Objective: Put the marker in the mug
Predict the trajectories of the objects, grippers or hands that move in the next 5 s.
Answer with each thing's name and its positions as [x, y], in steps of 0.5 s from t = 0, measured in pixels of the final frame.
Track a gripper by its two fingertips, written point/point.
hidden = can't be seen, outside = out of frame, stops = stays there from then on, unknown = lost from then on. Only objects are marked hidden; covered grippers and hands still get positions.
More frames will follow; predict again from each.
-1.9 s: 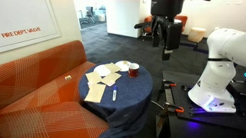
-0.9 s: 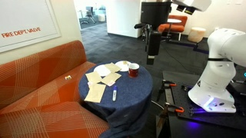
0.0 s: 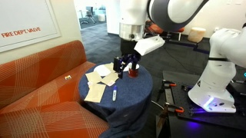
gripper: [132, 70]/[120, 77] [129, 76]/[115, 81] [129, 76]/[115, 79] [130, 76]/[116, 78] [132, 75]/[119, 77] [133, 78]/[120, 79] [129, 80]/[117, 81] [123, 85]/[111, 85] [120, 89]/[109, 90] [117, 92]/[111, 92] [115, 92]/[112, 92]

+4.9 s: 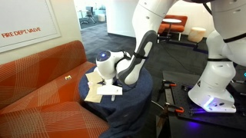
white marker with blue cap: [114, 93] [112, 91] [115, 80] [121, 67] [126, 57] [131, 50] hidden hidden hidden hidden hidden
gripper: [115, 92]/[112, 92] [113, 90]/[110, 90] [116, 80]/[113, 80] [121, 66]/[118, 67] [126, 56]/[123, 57] [132, 47]/[129, 48] [134, 46]/[132, 47] [135, 47]/[132, 48] [139, 48]/[136, 48] [139, 51]/[137, 51] [136, 53]/[133, 53]

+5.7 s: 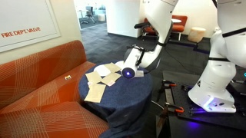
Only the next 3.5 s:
gripper: [135, 58]/[132, 58] [133, 61]/[131, 61] [135, 63]/[131, 64] [138, 63]/[128, 64] [135, 58]/[124, 59] [135, 48]/[123, 49] [134, 38]/[122, 40] [134, 36]/[121, 37]

